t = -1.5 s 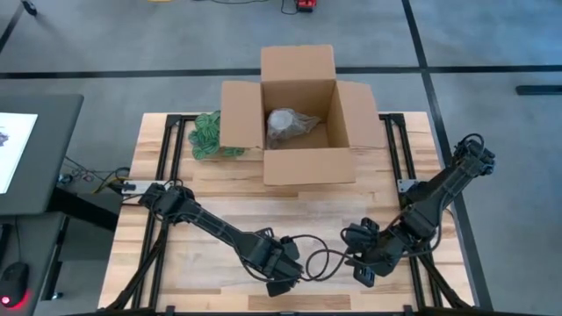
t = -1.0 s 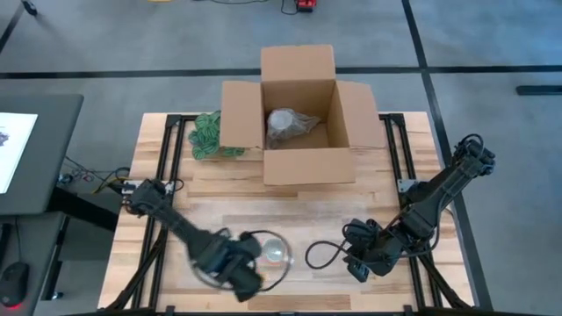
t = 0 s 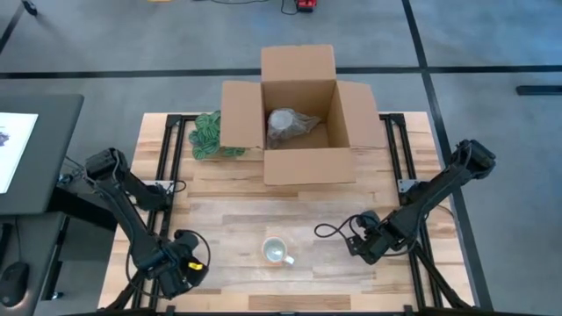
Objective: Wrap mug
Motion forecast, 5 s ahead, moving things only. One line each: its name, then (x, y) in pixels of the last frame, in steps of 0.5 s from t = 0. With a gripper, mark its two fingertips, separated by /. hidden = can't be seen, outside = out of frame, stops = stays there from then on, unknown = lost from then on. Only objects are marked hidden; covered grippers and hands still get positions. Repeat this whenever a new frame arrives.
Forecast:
bubble wrap sheet: (278, 245) (278, 245) (278, 245) (278, 245) (255, 244) (240, 244) stops
left gripper: (192, 275)/(195, 262) (189, 274)/(191, 261) (186, 272)/(188, 261) (183, 271)/(184, 261) (183, 264)/(184, 254) (185, 259)/(186, 251) (186, 258)/(188, 249) (191, 258)/(192, 250) (210, 259)/(210, 251) (229, 260)/(228, 252) (242, 259)/(242, 251)
right gripper: (365, 255)/(374, 241) (366, 252)/(372, 242) (366, 250)/(371, 243) (366, 248)/(369, 244) (321, 241)/(323, 238) (273, 239)/(275, 236) (251, 241)/(253, 237) (248, 243)/(251, 238) (256, 248)/(261, 239) (263, 253)/(271, 239) (270, 257)/(278, 244)

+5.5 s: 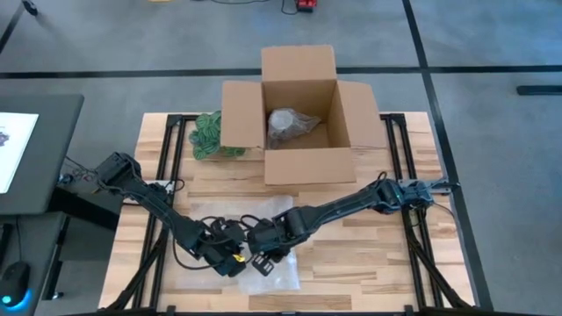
left gripper: (245, 262)/(246, 254) (234, 255)/(236, 248) (234, 249)/(234, 243) (233, 246)/(233, 240) (232, 242)/(232, 238) stops

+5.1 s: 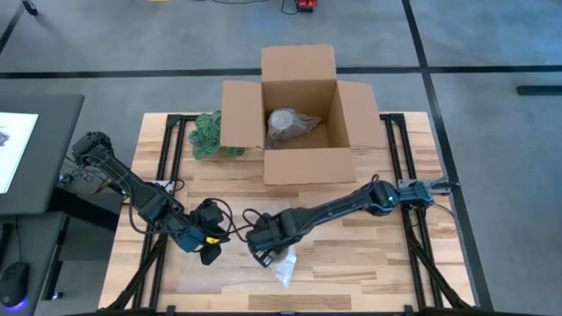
bubble wrap sheet: (238, 244) (240, 245) (241, 245) (245, 243) (252, 241) (260, 239) (264, 243) (263, 243) (258, 239) (255, 241) (253, 242)
white mug: (276, 252) (278, 252) (278, 252) (281, 251) (288, 250) (294, 249) (293, 267) (287, 269) (278, 262) (277, 268) (277, 269)
left gripper: (229, 241)/(229, 237) (229, 241)/(229, 237) (230, 241)/(230, 237) (229, 240)/(229, 237) (228, 240)/(228, 236) (227, 240)/(227, 236) (222, 245)/(224, 235) (215, 244)/(219, 231) (208, 241)/(212, 224) (217, 233)/(222, 215) (216, 227)/(221, 211)
right gripper: (274, 254)/(278, 249) (276, 253)/(279, 248) (275, 246)/(278, 241) (280, 243)/(282, 238) (288, 244)/(290, 240) (296, 246)/(299, 241) (295, 267)/(297, 263) (287, 271)/(290, 266) (275, 262)/(278, 258) (278, 270)/(280, 266) (278, 272)/(280, 268)

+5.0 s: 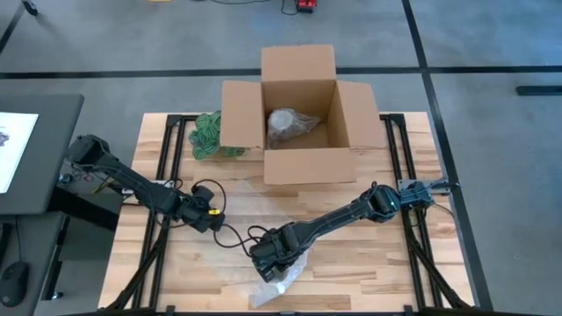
bubble wrap sheet: (253, 242) (254, 240) (257, 235) (261, 229) stops
white mug: (277, 269) (276, 266) (274, 258) (273, 253) stops
left gripper: (216, 227)/(221, 211) (225, 221)/(226, 217) (232, 210)/(232, 206) (235, 208)/(235, 204) (240, 211)/(239, 208) (244, 215)/(243, 212) (240, 213)/(240, 209) (236, 211)/(236, 207) (236, 211)/(236, 207) (236, 211)/(236, 207) (239, 215)/(239, 212)
right gripper: (278, 272)/(280, 268) (277, 269)/(279, 264) (273, 261)/(275, 257) (270, 256)/(273, 251) (269, 260)/(271, 249) (267, 263)/(270, 248) (265, 262)/(271, 246) (263, 260)/(272, 245) (264, 261)/(274, 246) stops

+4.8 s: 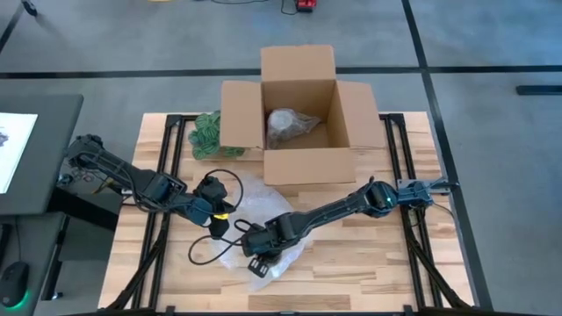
bubble wrap sheet: (261, 232) (264, 235) (268, 239) (271, 242) (276, 246) stops
left gripper: (235, 211)/(235, 207) (244, 222)/(244, 218) (254, 233)/(254, 229) (263, 244)/(263, 241) (266, 252)/(266, 248) (268, 261)/(270, 248) (260, 268)/(261, 256) (252, 276)/(252, 263) (248, 287)/(248, 275) (250, 304)/(250, 292) (256, 298)/(255, 289)
right gripper: (267, 262)/(277, 248) (267, 262)/(275, 248) (268, 261)/(273, 247) (268, 261)/(270, 247) (278, 248)/(282, 233) (275, 245)/(283, 229) (281, 253)/(286, 236) (287, 260)/(290, 243) (290, 261)/(293, 244) (290, 249)/(293, 234) (291, 253)/(293, 239)

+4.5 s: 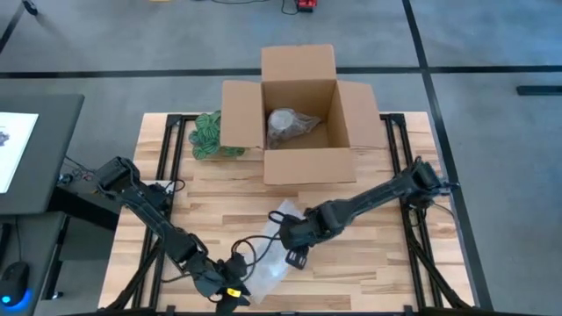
bubble wrap sheet: (273, 250) (273, 249) (274, 249) (274, 248) (276, 248) (277, 246) (278, 244) (278, 244) (278, 244) (280, 238) (284, 232)
white mug: (272, 255) (272, 255) (272, 255) (273, 255) (274, 255) (274, 254) (274, 253) (274, 253) (274, 253) (274, 250) (274, 244)
left gripper: (250, 304)/(250, 292) (256, 298)/(255, 289) (261, 292)/(260, 286) (265, 291)/(263, 287) (266, 298)/(264, 292) (232, 281)/(231, 275) (199, 266)/(200, 258) (193, 270)/(195, 262) (192, 273)/(193, 265) (189, 275)/(191, 267) (188, 277)/(190, 269)
right gripper: (290, 249)/(293, 234) (291, 253)/(293, 239) (292, 257)/(293, 243) (295, 258)/(296, 244) (300, 255)/(301, 240) (284, 259)/(291, 240) (269, 262)/(281, 241) (267, 262)/(278, 243) (265, 257)/(276, 239) (266, 260)/(274, 248) (265, 253)/(272, 243)

